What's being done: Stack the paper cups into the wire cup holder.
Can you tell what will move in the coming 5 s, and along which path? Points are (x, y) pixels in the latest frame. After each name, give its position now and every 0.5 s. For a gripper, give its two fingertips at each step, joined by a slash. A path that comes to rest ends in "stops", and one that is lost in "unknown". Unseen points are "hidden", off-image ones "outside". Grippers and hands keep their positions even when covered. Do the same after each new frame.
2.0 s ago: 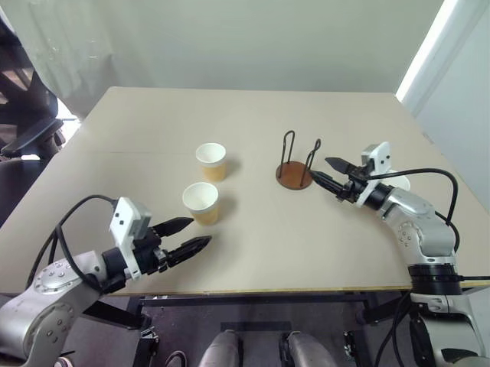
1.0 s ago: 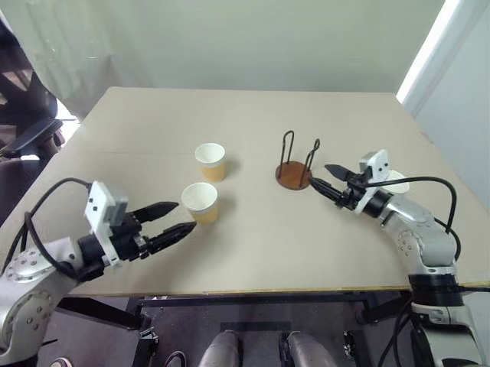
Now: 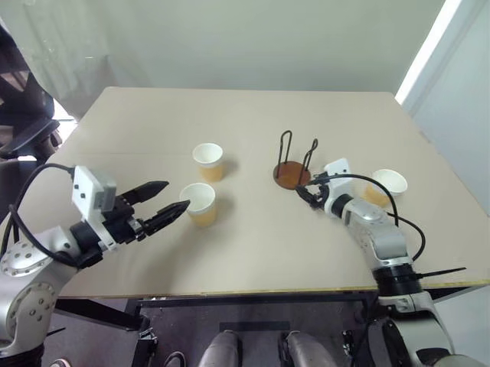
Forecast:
wire cup holder with wooden base: (296, 164) (296, 164) (288, 171) (266, 212) (262, 219) stops
left gripper: (169, 183)/(191, 201) (169, 186)/(191, 204) (168, 186)/(190, 204) (169, 185)/(191, 204) (168, 186)/(189, 205) (172, 184)/(193, 203) (172, 184)/(193, 203) (175, 183)/(195, 202) (179, 181)/(198, 200) stops
right gripper: (312, 176)/(296, 187) (303, 169)/(289, 177) (298, 175)/(291, 178) (279, 213)/(274, 218) (275, 219)/(270, 223) (276, 218)/(271, 222) (279, 211)/(267, 238) (311, 199)/(301, 224) (348, 182)/(339, 208) (378, 171)/(371, 197) (377, 183)/(370, 206)

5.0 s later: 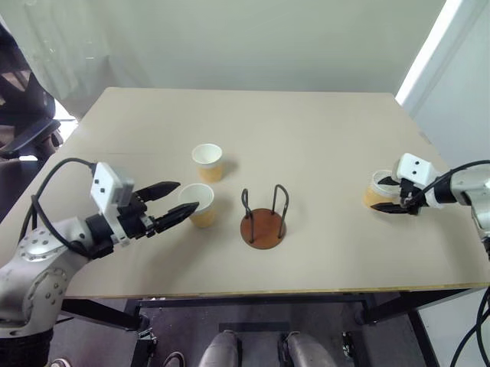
yellow and white paper cup: (383, 190) (383, 190) (379, 188) (326, 139) (255, 138) (263, 175) (265, 188) (266, 191) (266, 195) (261, 205) (257, 214)
yellow and white paper cup: (208, 163) (208, 163) (208, 163) (202, 164) (204, 163) (202, 164) (202, 164) (201, 164) stops
left gripper: (181, 183)/(199, 203) (181, 184)/(200, 203) (179, 184)/(198, 203) (189, 200)/(204, 224) (194, 210)/(208, 234) (197, 213)/(210, 239) (196, 213)/(210, 239) (191, 207)/(205, 233) (184, 197)/(199, 226) (189, 194)/(202, 222) (195, 190)/(204, 218)
right gripper: (377, 183)/(370, 206) (373, 184)/(361, 209) (373, 190)/(365, 198) (335, 140)/(316, 154) (263, 138)/(243, 153) (269, 175)/(253, 191) (268, 190)/(256, 205) (267, 194)/(257, 209) (266, 199)/(257, 213) (275, 169)/(268, 193) (284, 140)/(279, 173)

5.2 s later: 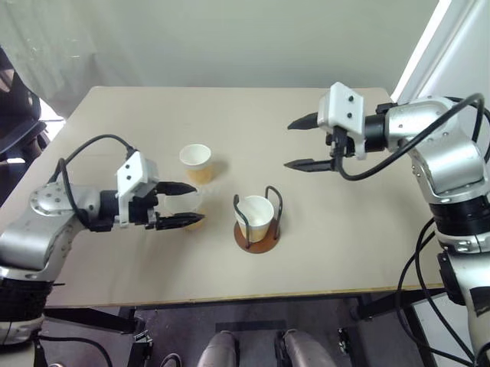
wire cup holder with wooden base: (259, 222) (259, 222) (259, 222) (261, 221) (265, 221) stops
yellow and white paper cup: (255, 218) (256, 217) (257, 217) (259, 217) (263, 217) (265, 217) stops
yellow and white paper cup: (188, 208) (188, 208) (189, 208) (199, 185) (232, 161) (265, 180) (273, 187) (272, 188) (270, 201) (268, 209) (269, 210)
yellow and white paper cup: (198, 164) (198, 164) (200, 164) (202, 163) (207, 163) (210, 163) stops
left gripper: (197, 189)/(205, 216) (193, 192)/(200, 218) (194, 202)/(199, 219) (203, 191)/(208, 198) (232, 165)/(238, 177) (260, 177)/(266, 196) (268, 184)/(273, 202) (268, 187)/(271, 204) (274, 190)/(265, 210) (268, 155)/(258, 179) (252, 137)/(248, 160)
right gripper: (287, 128)/(283, 164) (290, 128)/(285, 165) (291, 130)/(286, 167) (299, 130)/(293, 168) (321, 135)/(314, 177) (342, 145)/(334, 191) (346, 150)/(334, 195) (345, 151)/(333, 196) (345, 150)/(332, 196) stops

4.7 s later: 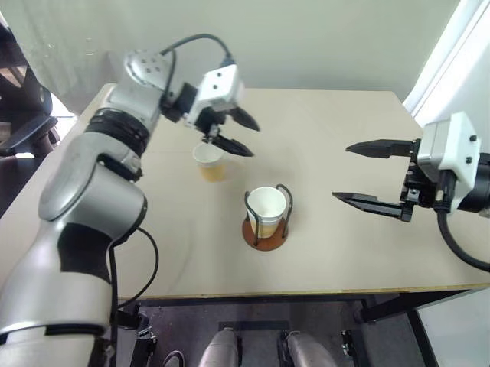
wire cup holder with wooden base: (266, 220) (270, 220) (273, 221) (276, 221) (277, 221) (281, 222) (282, 221) (286, 220) stops
yellow and white paper cup: (266, 216) (270, 216) (273, 216) (276, 216) (277, 216) (281, 216) (283, 215) stops
yellow and white paper cup: (266, 209) (271, 210) (275, 210) (277, 210) (278, 210) (282, 211) (284, 209) (289, 209) stops
yellow and white paper cup: (211, 162) (213, 162) (215, 163) (216, 161) (227, 146) (281, 128) (300, 161) (292, 176) (288, 185) (289, 190) (289, 200)
left gripper: (260, 130)/(254, 155) (247, 141)/(244, 163) (234, 152)/(234, 172) (223, 163)/(226, 173) (231, 153)/(236, 161) (277, 133)/(285, 150) (293, 161)/(302, 181) (289, 174)/(293, 193) (284, 182)/(287, 201) (290, 182)/(284, 207) (308, 140)/(296, 174)
right gripper: (345, 149)/(332, 193) (341, 149)/(328, 193) (336, 149)/(324, 192) (333, 149)/(322, 193) (341, 151)/(330, 195) (383, 159)/(367, 200) (408, 180)/(387, 219) (413, 187)/(389, 227) (417, 184)/(391, 223) (413, 182)/(386, 221) (401, 171)/(377, 209)

